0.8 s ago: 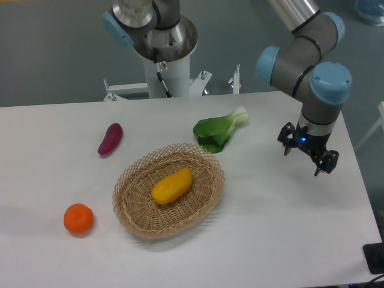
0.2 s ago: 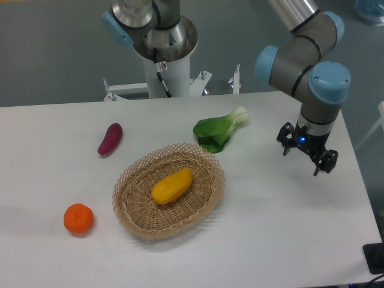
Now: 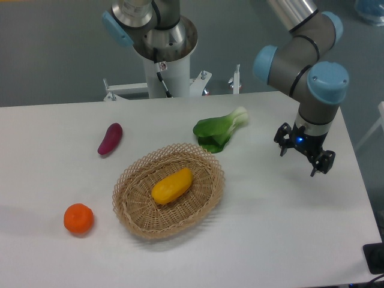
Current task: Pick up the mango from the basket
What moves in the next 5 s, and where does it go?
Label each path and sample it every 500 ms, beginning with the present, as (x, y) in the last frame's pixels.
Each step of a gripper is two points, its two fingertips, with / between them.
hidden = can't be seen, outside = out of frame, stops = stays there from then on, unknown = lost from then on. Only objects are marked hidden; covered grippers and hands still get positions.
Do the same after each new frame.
yellow mango: (172, 185) (172, 185) (172, 185) (172, 185) (172, 185) (172, 185) (172, 185) (172, 185) (173, 186) (184, 186) (207, 186)
gripper: (314, 173)/(286, 154) (295, 182)/(266, 163) (262, 196)/(233, 176) (221, 204)/(193, 184) (193, 196)/(169, 174) (184, 192)/(161, 170) (180, 191)/(158, 169) (183, 198)/(162, 177) (177, 193)/(168, 184) (186, 192)/(177, 184) (213, 193)/(202, 184)

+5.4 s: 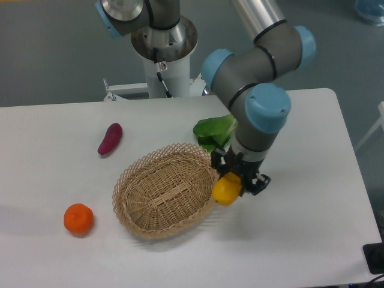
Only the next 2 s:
yellow mango: (230, 185) (252, 180) (268, 178) (279, 178) (286, 179)
gripper: (239, 191)/(227, 183) (263, 184)/(250, 176) (279, 182)/(266, 174) (289, 184)/(275, 175) (296, 186)/(283, 177)

